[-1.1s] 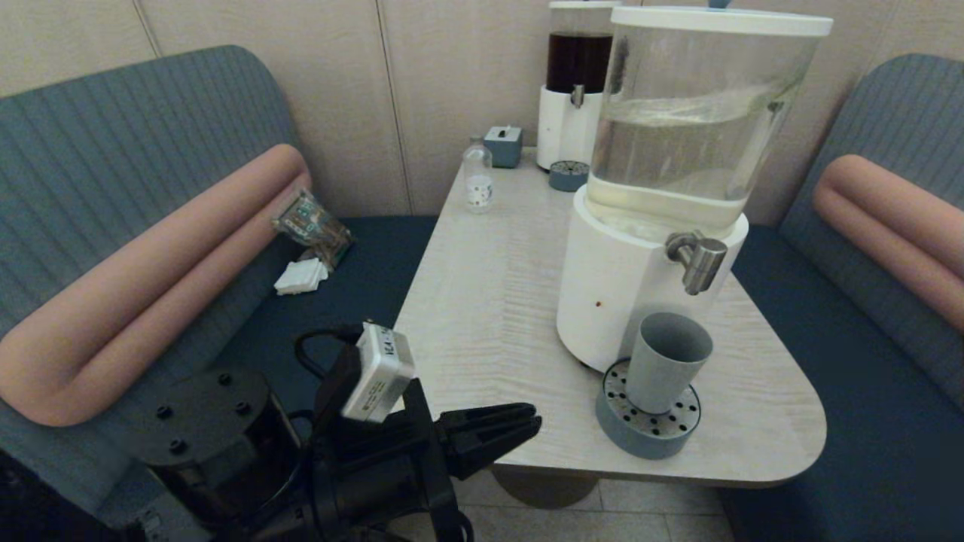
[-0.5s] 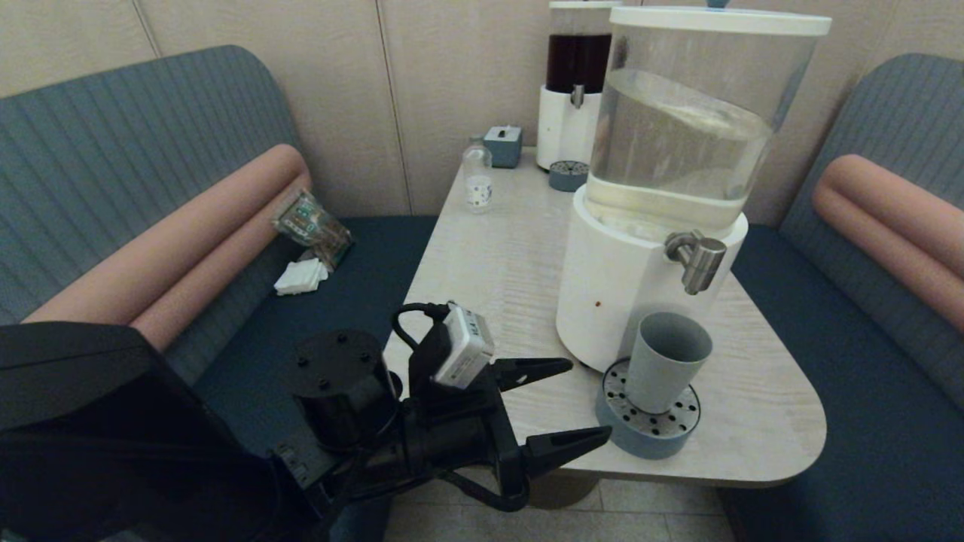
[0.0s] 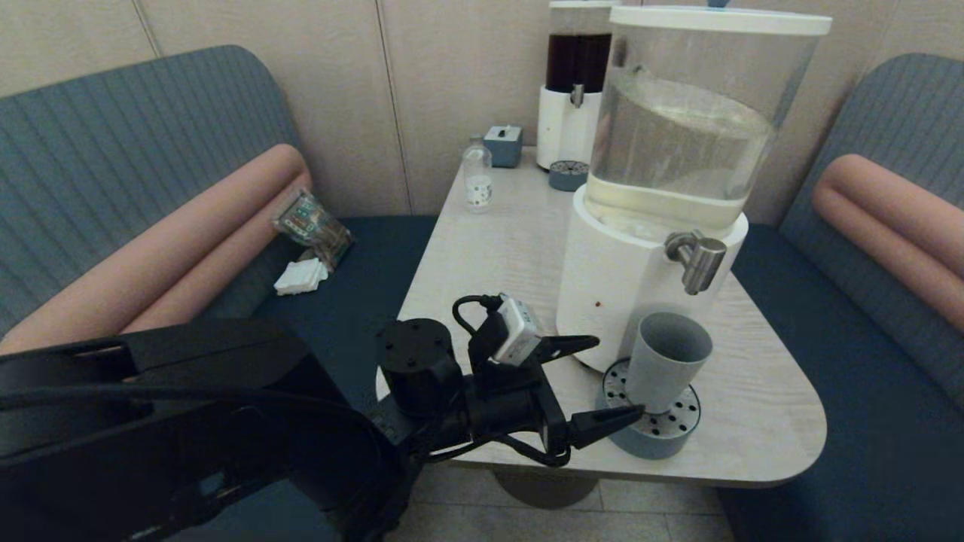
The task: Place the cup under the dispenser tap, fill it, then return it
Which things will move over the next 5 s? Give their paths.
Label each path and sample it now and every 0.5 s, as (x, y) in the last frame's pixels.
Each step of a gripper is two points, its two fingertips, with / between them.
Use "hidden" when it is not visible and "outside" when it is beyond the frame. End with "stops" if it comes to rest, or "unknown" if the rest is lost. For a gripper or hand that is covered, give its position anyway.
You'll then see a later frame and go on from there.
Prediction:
grey plastic cup: (666, 363) (666, 363) (666, 363) (670, 366) (672, 367) (670, 364) (669, 364) (660, 368) (582, 336) (531, 314) (494, 298)
robot's left gripper: (597, 339)/(642, 406) (613, 337)/(659, 403) (623, 344)/(668, 409) (644, 348)/(691, 417) (647, 342)/(695, 408) (649, 333)/(692, 384) (657, 344)/(688, 381) (650, 354)/(682, 393) (580, 329)/(610, 363) (496, 276)/(523, 299) (467, 248)/(491, 265)

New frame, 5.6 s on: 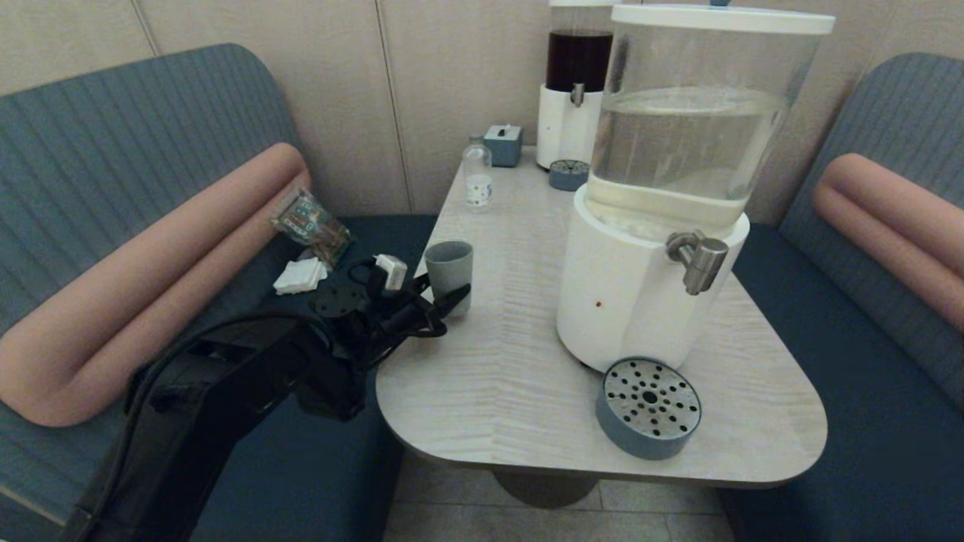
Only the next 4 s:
robot's left gripper: (445, 269)/(467, 283) (443, 275)/(470, 293) (440, 282)/(474, 304) (425, 315)/(462, 343) (392, 319)/(417, 341) (222, 250)/(223, 250) outside outside outside

